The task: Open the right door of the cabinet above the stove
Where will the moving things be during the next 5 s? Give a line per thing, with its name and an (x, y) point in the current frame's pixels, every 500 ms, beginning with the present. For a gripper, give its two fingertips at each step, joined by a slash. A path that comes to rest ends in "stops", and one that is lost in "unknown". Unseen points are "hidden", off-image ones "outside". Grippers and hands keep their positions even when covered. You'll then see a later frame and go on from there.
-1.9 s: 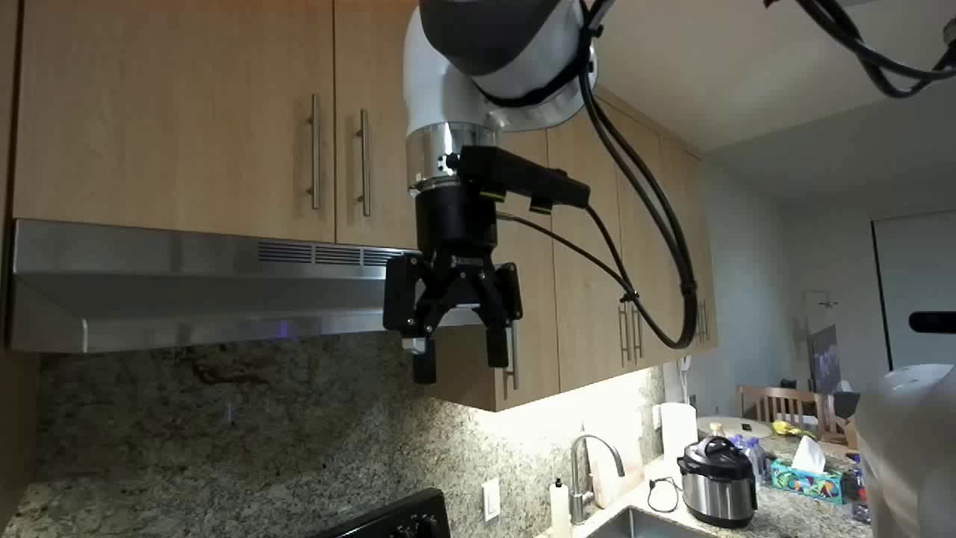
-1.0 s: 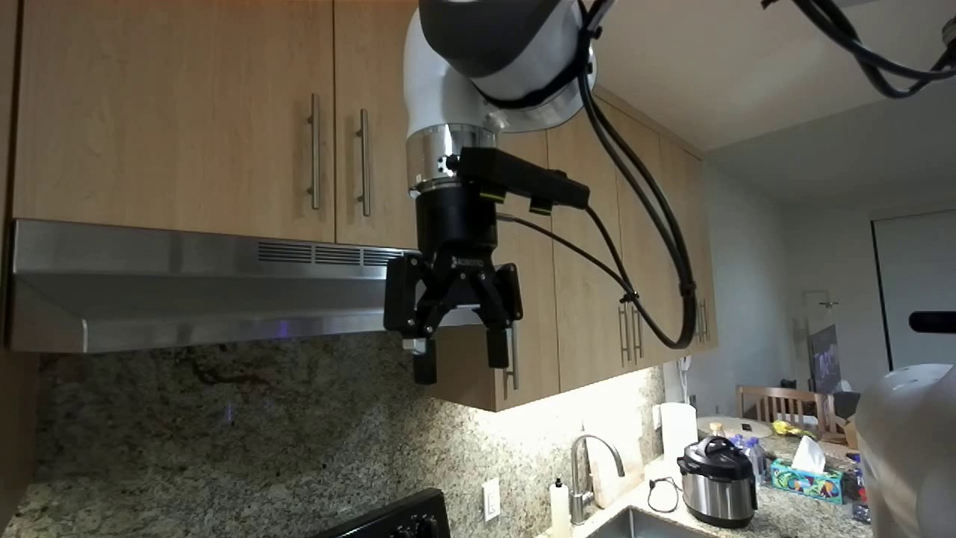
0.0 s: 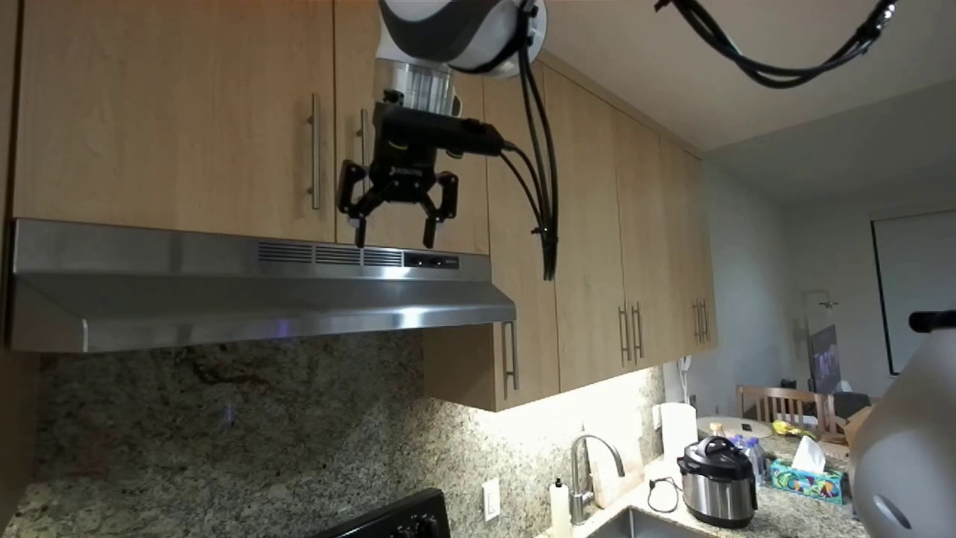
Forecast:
gripper: (426, 245)/(364, 245) (420, 246)/(358, 245) (436, 223)/(381, 228) (434, 181)/(385, 186) (407, 171)/(361, 176) (401, 166)/(359, 177) (407, 155)/(367, 170) (410, 166)/(369, 177) (416, 168)/(372, 175) (430, 161)/(385, 168) (453, 156)/(405, 161)

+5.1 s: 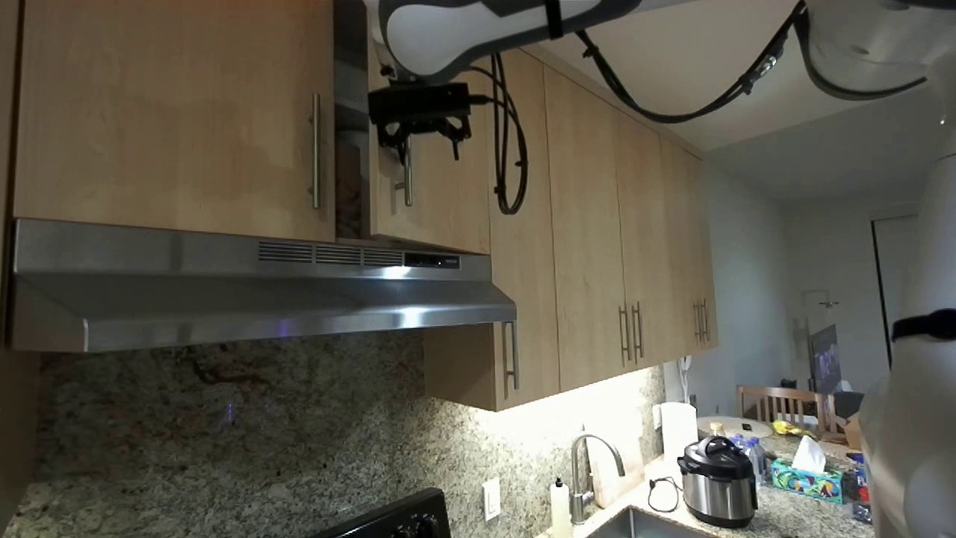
gripper: (455, 156)/(407, 161) (464, 157)/(416, 159) (474, 156)/(425, 157) (499, 153)/(449, 153) (540, 150)/(490, 153) (532, 153)/(483, 156) (478, 155)/(429, 157) (428, 159)/(382, 163) (398, 157)/(353, 163) (406, 162)/(364, 173) (407, 171)/(366, 183)

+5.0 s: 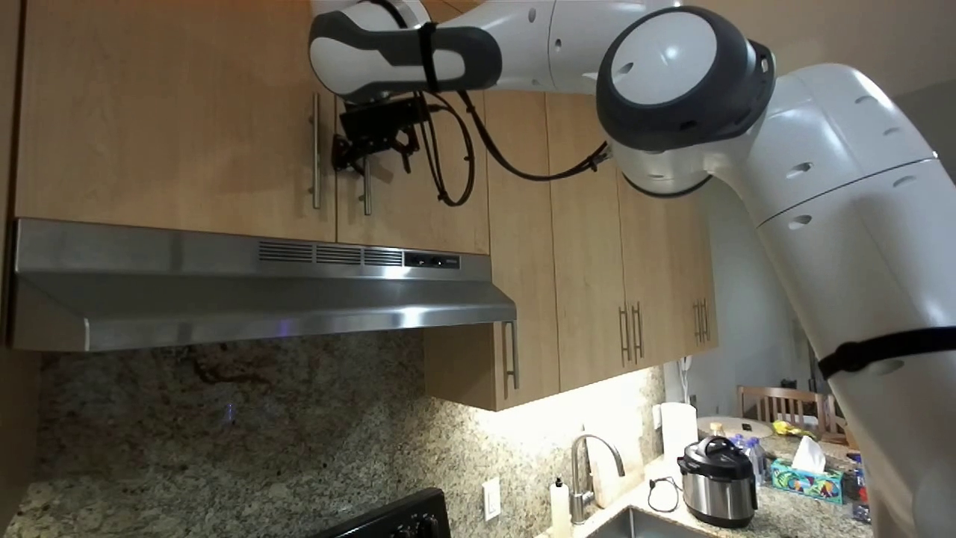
wooden cabinet door: (411, 120) (411, 120) (411, 120) (414, 120) (420, 118) (428, 117) (438, 116) (449, 114) (461, 113) (474, 112) (487, 112)
gripper: (407, 171)/(366, 183) (409, 169)/(367, 180) (412, 164)/(368, 170) (421, 159)/(377, 161) (438, 154)/(393, 154) (457, 146)/(410, 147) (473, 148)/(425, 144) (498, 143)/(448, 139) (516, 142)/(467, 137) (535, 142)/(488, 136) (552, 144)/(508, 136)

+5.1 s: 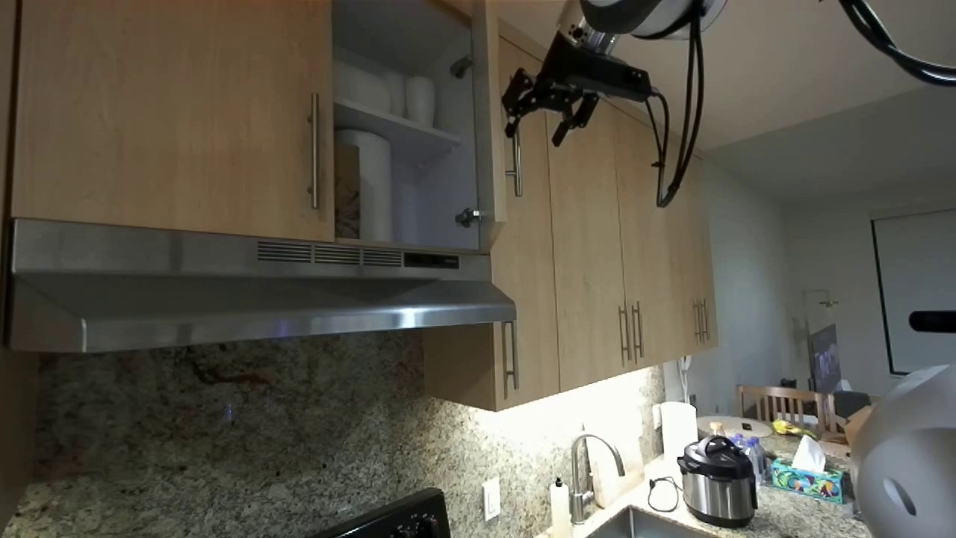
wooden cabinet door: (488, 112) (500, 112) (513, 114) (526, 115) (523, 115) (526, 115) stops
gripper: (554, 144)/(511, 136) (566, 146)/(526, 137) (593, 149)/(555, 138) (697, 142)/(665, 137) (744, 147)/(720, 140) (743, 114)/(730, 103) (629, 87)/(618, 80) (516, 134)/(491, 137) (513, 164)/(479, 169) (540, 156)/(498, 165) (559, 154)/(513, 166)

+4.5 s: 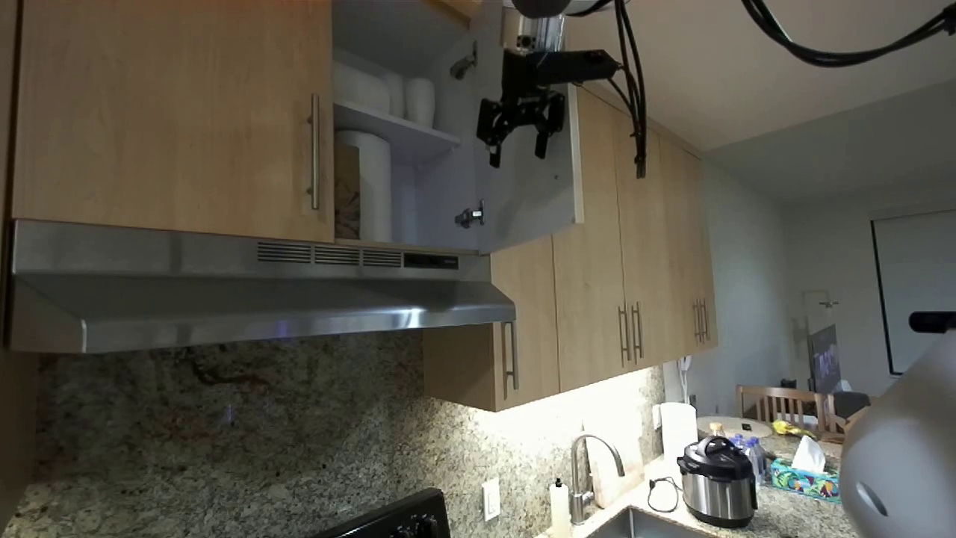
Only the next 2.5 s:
gripper: (539, 157)/(497, 165) (557, 153)/(511, 166) (574, 155)/(527, 166) (588, 147)/(539, 154) (603, 136)/(554, 140) (598, 116)/(546, 108)

